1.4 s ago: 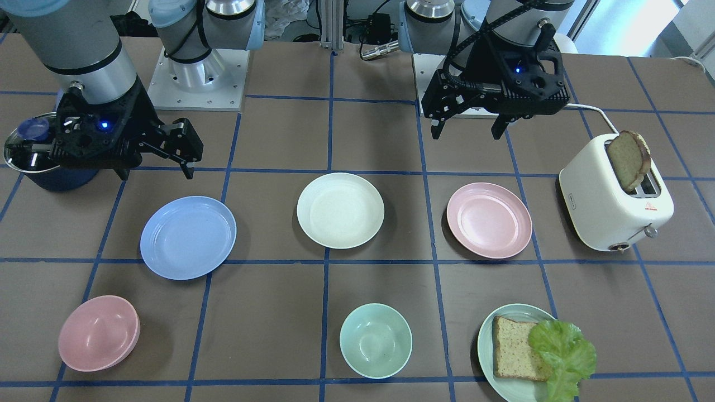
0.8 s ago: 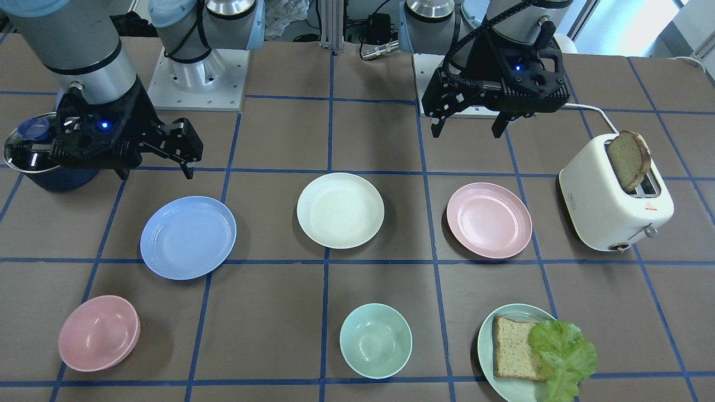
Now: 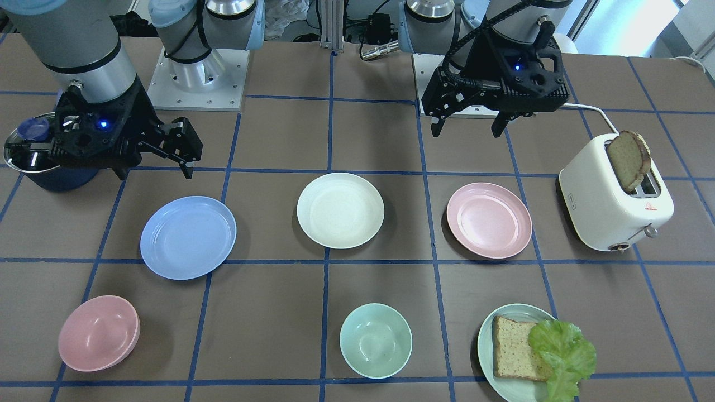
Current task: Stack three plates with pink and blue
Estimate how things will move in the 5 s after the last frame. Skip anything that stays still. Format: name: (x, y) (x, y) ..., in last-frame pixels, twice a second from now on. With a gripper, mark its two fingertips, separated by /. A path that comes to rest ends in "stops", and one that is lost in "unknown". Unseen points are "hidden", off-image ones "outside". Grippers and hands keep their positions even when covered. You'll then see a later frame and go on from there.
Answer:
robot's left gripper: (492, 133)/(437, 133) (492, 133)/(437, 133) (491, 133)/(436, 133) (491, 133)/(436, 133) (491, 133)/(436, 133) (482, 159)/(431, 158) (468, 199)/(425, 198) (461, 206)/(425, 206) (458, 209)/(436, 209) (447, 210)/(446, 210) (439, 206)/(438, 206)
robot's right gripper: (189, 174)/(130, 176) (187, 172)/(127, 174) (188, 169)/(128, 171) (181, 140)/(115, 142) (183, 136)/(118, 138) (170, 124)/(101, 126) (176, 152)/(112, 154) (164, 189)/(106, 188) (148, 218)/(101, 215) (159, 231)/(118, 227) (160, 229)/(124, 225)

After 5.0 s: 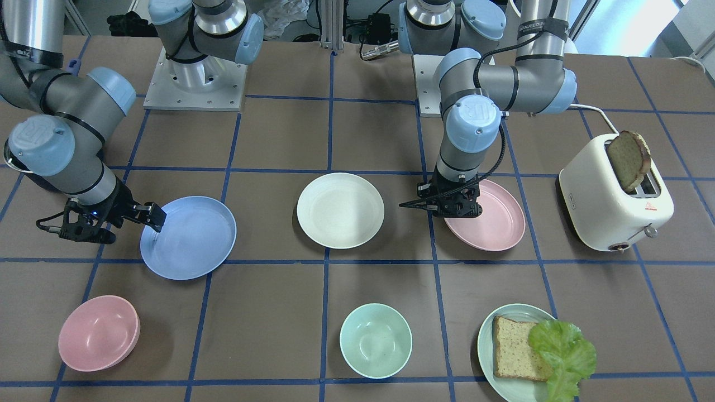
pink plate: (484, 214) (431, 207) (378, 199) (350, 198) (345, 203) (341, 209) (341, 209) (341, 209) (341, 209) (341, 209) hidden
blue plate: (188, 237) (188, 237) (188, 237) (188, 236) (188, 235) (188, 235) (181, 239) (193, 239) (231, 233) (317, 215) (335, 210)
robot's left gripper: (440, 206)/(439, 206) (397, 200)/(396, 200) (327, 185)/(325, 185) (305, 182)/(303, 182) (305, 190)/(296, 188) (323, 194)/(285, 188) (377, 187)/(330, 181) (439, 158)/(389, 156) (467, 135)/(414, 132) (478, 148)/(426, 146) (487, 144)/(434, 144)
robot's right gripper: (160, 229)/(124, 225) (164, 227)/(127, 224) (165, 227)/(130, 224) (161, 227)/(138, 226) (160, 230)/(139, 228) (151, 230)/(148, 230) (139, 232)/(137, 232) (148, 229)/(145, 228) (198, 222)/(196, 221) (277, 200)/(275, 200) (301, 188)/(299, 187)

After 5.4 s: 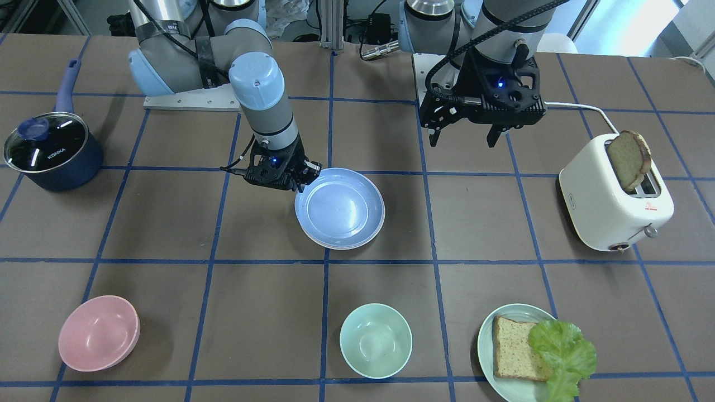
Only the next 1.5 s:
robot's right gripper: (301, 188)/(298, 188) (306, 201)/(274, 198) (231, 212)/(181, 209) (179, 180)/(118, 178)

